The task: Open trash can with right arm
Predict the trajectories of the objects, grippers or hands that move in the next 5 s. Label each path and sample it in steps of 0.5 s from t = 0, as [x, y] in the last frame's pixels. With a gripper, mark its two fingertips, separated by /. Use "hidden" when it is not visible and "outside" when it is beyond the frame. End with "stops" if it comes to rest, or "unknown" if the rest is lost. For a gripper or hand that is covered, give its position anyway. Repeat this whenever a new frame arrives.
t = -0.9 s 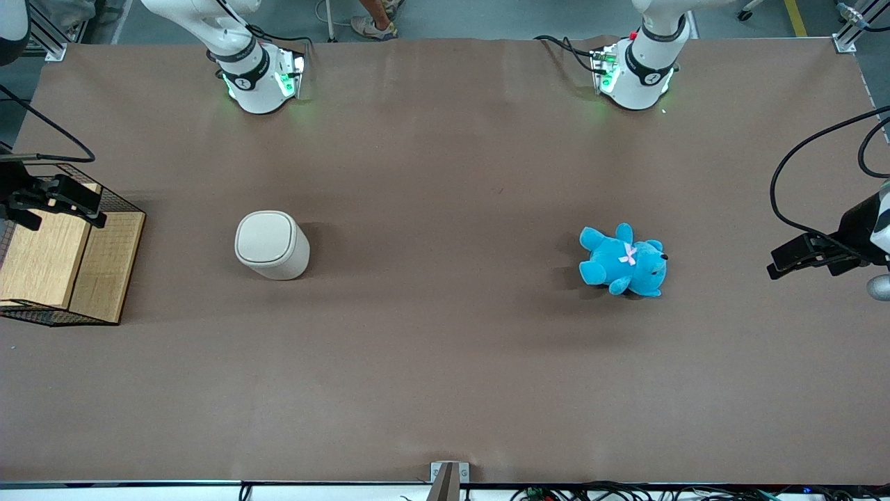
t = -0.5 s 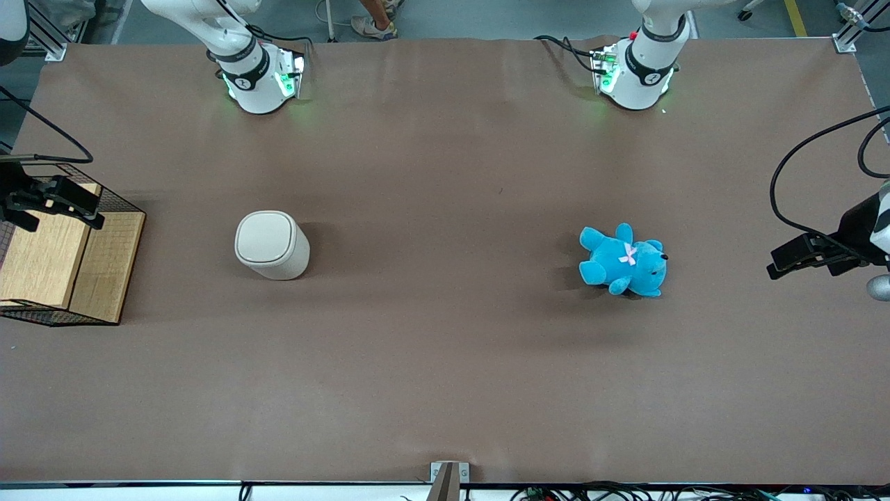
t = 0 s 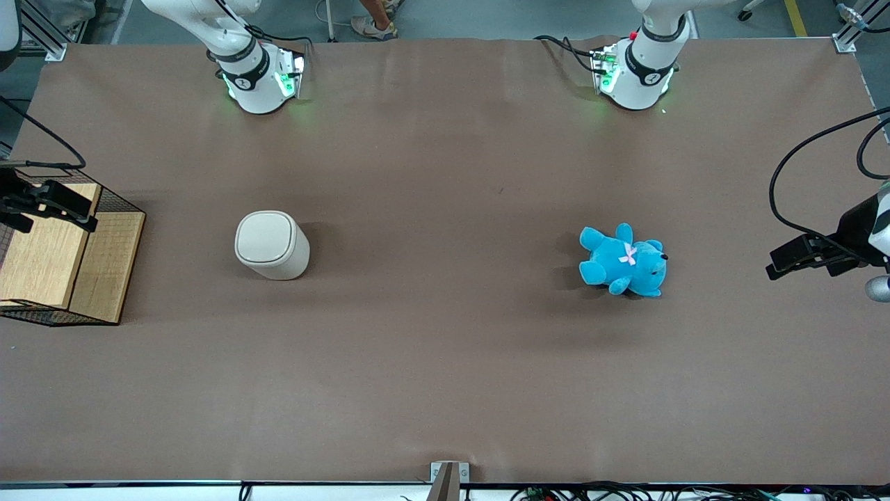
gripper: [35, 229]/[94, 228] [107, 223]/[136, 222] [204, 228]/[205, 228] [246, 234]/[247, 234] [276, 239]/[277, 239] [258, 229]/[258, 229] [166, 214]/[174, 213] [100, 221]/[146, 215] [67, 215]/[127, 208] [53, 208]/[112, 203] [44, 206]/[102, 203]

